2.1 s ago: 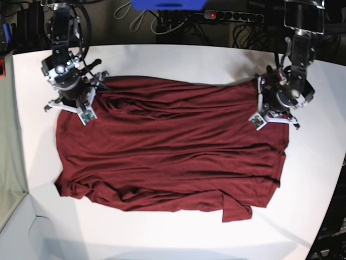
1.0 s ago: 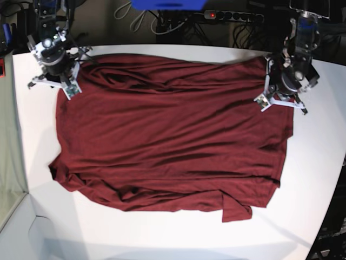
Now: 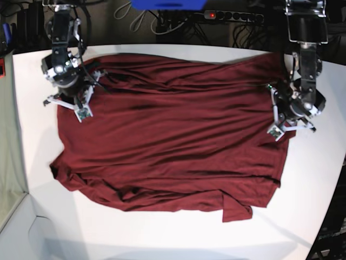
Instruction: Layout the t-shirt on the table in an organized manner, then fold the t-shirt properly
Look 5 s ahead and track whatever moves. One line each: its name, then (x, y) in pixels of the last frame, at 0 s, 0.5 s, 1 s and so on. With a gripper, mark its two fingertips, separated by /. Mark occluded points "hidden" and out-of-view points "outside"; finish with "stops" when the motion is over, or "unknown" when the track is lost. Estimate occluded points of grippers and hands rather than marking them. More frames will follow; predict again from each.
robot's left gripper: (280, 111)/(280, 111) (280, 102)/(280, 102) (282, 111)/(281, 111) (275, 166)/(275, 166) (233, 170)/(233, 170) (247, 171)/(247, 171) (253, 185)/(253, 185) (289, 170)/(288, 170) (317, 128)/(297, 122) (306, 72)/(286, 65) (286, 60)/(266, 50)
robot's right gripper: (87, 104)/(83, 105) (84, 89)/(80, 91) (78, 90)/(74, 92) (76, 149)/(72, 151) (85, 174)/(82, 175) (83, 168)/(80, 169) (74, 180)/(70, 181) (65, 162)/(55, 166) (69, 116)/(55, 120) (74, 86)/(60, 90) (66, 84)/(52, 87)

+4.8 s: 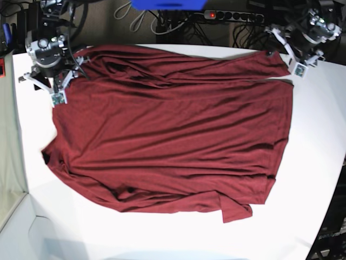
dark red t-shirt: (170, 129) (170, 130) (170, 130) (170, 130) (170, 129) (170, 129) (170, 129) (170, 130) (168, 140) (169, 145) (170, 148)
robot's left gripper: (288, 62)/(268, 53) (285, 63)/(265, 55) (274, 65)/(267, 62) (284, 70)/(283, 69) (288, 78)/(287, 77) (288, 77)/(287, 77) (288, 77)/(287, 76) (288, 82)/(287, 82) (290, 95)/(289, 95) (294, 107)/(292, 107) (295, 115)/(294, 114)
robot's right gripper: (66, 87)/(52, 91) (66, 84)/(52, 88) (66, 84)/(52, 88) (76, 67)/(62, 71) (88, 63)/(74, 66) (93, 61)/(79, 65) (95, 61)/(92, 62) (85, 63)/(84, 64) (74, 81)/(73, 81) (71, 90)/(70, 91) (69, 115)/(67, 116)

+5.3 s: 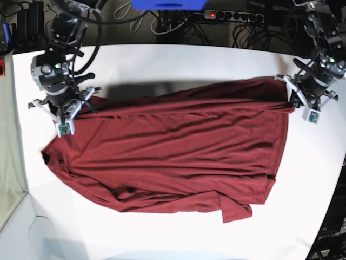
robot's left gripper: (292, 106)/(291, 106) (290, 104)/(280, 101) (296, 95)/(280, 89) (276, 90)/(272, 88) (297, 107)/(296, 107) (298, 108)/(297, 107) (298, 108)/(297, 107) (299, 112)/(297, 111) (300, 111)/(299, 111) (304, 117)/(303, 117) (302, 106)/(301, 105)
robot's right gripper: (73, 118)/(72, 119) (84, 122)/(83, 122) (87, 123)/(85, 123) (87, 122)/(85, 122) (85, 132)/(83, 133) (98, 126)/(96, 127) (91, 131)/(77, 137) (82, 113)/(69, 117) (79, 110)/(75, 111) (60, 109)/(58, 109) (64, 95)/(63, 96)

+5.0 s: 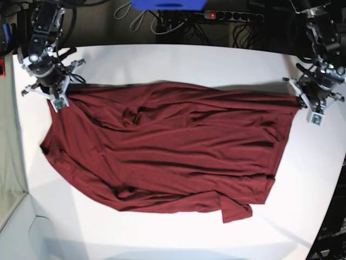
dark red t-shirt: (169, 147) (168, 142) (167, 136) (165, 133) (164, 140) (162, 146) stops
robot's left gripper: (302, 106)/(301, 105) (299, 94)/(298, 94) (300, 87)/(299, 87) (300, 84)/(299, 84) (304, 109)/(303, 109) (302, 135)/(301, 135) (292, 150)/(291, 150) (303, 145)/(288, 141) (311, 161)/(287, 156) (284, 204)/(260, 201) (262, 184)/(240, 180)
robot's right gripper: (64, 95)/(63, 96) (64, 88)/(63, 88) (56, 82)/(55, 83) (54, 74)/(52, 74) (50, 89)/(48, 90) (48, 108)/(47, 109) (59, 115)/(58, 115) (53, 109)/(47, 112) (51, 121)/(43, 125) (59, 157)/(45, 162) (59, 167)/(45, 171)

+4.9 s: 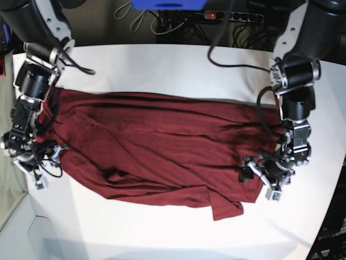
dark red t-shirt: (161, 146) (161, 146) (161, 146) (161, 146) (161, 143) (163, 131) (165, 118) (165, 116) stops
robot's left gripper: (262, 185)/(240, 181) (265, 177)/(243, 174) (294, 182)/(270, 180) (285, 133)/(261, 128) (274, 126)/(251, 120) (291, 101)/(267, 93) (301, 87)/(276, 78) (309, 94)/(283, 85) (328, 112)/(301, 105) stops
robot's right gripper: (58, 164)/(45, 168) (64, 165)/(50, 168) (57, 153)/(42, 157) (71, 113)/(56, 118) (72, 98)/(58, 102) (72, 82)/(57, 87) (68, 63)/(53, 69) (65, 79)/(48, 85) (62, 150)/(45, 154) (87, 158)/(72, 163) (88, 157)/(75, 161)

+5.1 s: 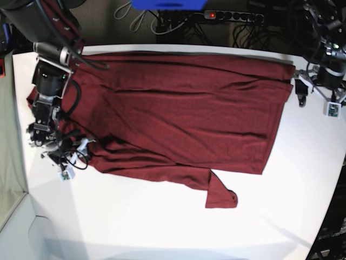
dark red t-shirt: (165, 114) (165, 115) (165, 114) (169, 112) (170, 111) stops
robot's left gripper: (329, 110)/(302, 105) (329, 110)/(302, 105) (330, 113)/(302, 108) (332, 129)/(305, 125) (271, 189)/(242, 182) (194, 192)/(168, 183) (187, 182)/(158, 177) (185, 179)/(162, 176) (179, 180)/(170, 179) (185, 178)/(185, 178) (190, 176)/(184, 176)
robot's right gripper: (90, 157)/(76, 160) (78, 162)/(77, 162) (71, 163)/(70, 163) (93, 112)/(92, 113) (97, 95)/(94, 97) (98, 100)/(89, 105) (97, 103)/(87, 108) (91, 114)/(81, 119) stops

